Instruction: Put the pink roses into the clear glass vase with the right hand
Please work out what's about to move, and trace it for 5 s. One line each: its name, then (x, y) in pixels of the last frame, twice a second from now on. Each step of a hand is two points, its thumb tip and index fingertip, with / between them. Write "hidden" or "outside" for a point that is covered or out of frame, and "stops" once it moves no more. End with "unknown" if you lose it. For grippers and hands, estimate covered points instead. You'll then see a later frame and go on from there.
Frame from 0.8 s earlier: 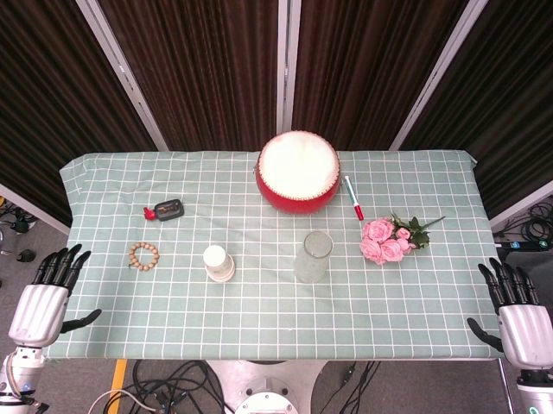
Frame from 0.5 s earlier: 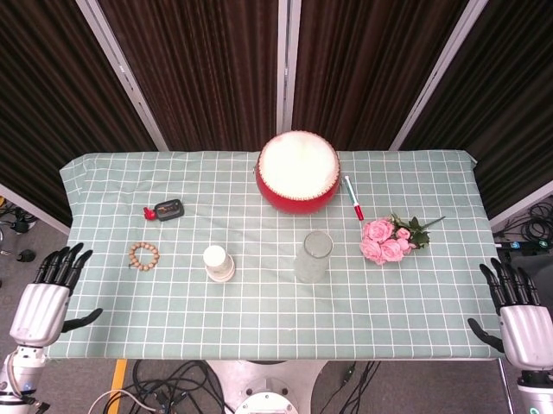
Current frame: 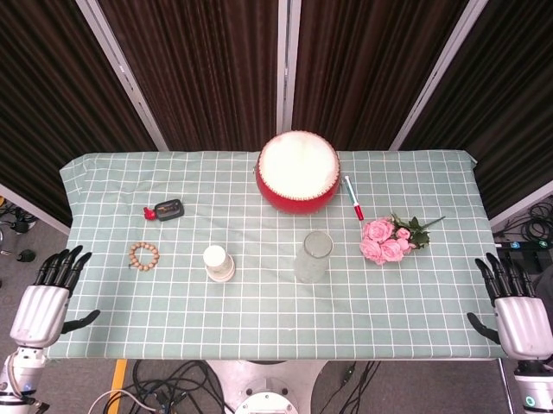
pink rose bouquet: (393, 239) (393, 239) (393, 239) (393, 239) (393, 238) (394, 234) (395, 227) (399, 213) (402, 215) (383, 220) (358, 221)
left robot hand: (99, 311)/(91, 254) (93, 312)/(84, 254) (92, 311)/(84, 253) (86, 310)/(78, 252) (82, 311)/(73, 253) (84, 312)/(75, 253) (86, 312)/(77, 254) (89, 312)/(82, 254) (87, 312)/(79, 255) (85, 313)/(76, 255) (80, 313)/(69, 254)
right robot hand: (468, 314)/(476, 260) (443, 275)/(436, 223) (420, 260)/(405, 214) (406, 257)/(391, 213) (396, 246)/(384, 207) (399, 237)/(392, 208) (403, 226)/(400, 203) (409, 215)/(405, 177) (401, 227)/(395, 180) (374, 240)/(369, 207) (349, 242)/(346, 213)

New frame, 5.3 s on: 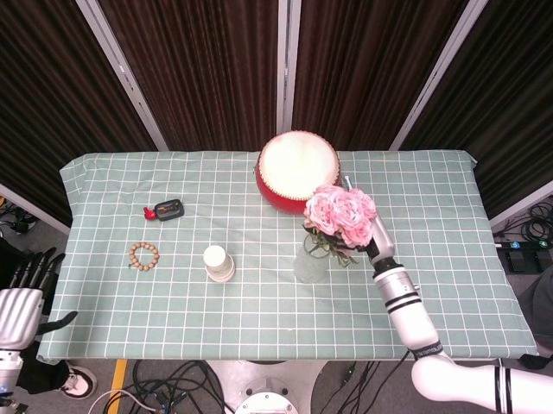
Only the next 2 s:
pink rose bouquet: (339, 222) (320, 223) (321, 219) (327, 217) (332, 215)
right robot hand: (330, 241)/(328, 216) (315, 243)/(320, 214) (318, 245)/(331, 208) (338, 263)/(352, 203) (378, 271)/(393, 206)

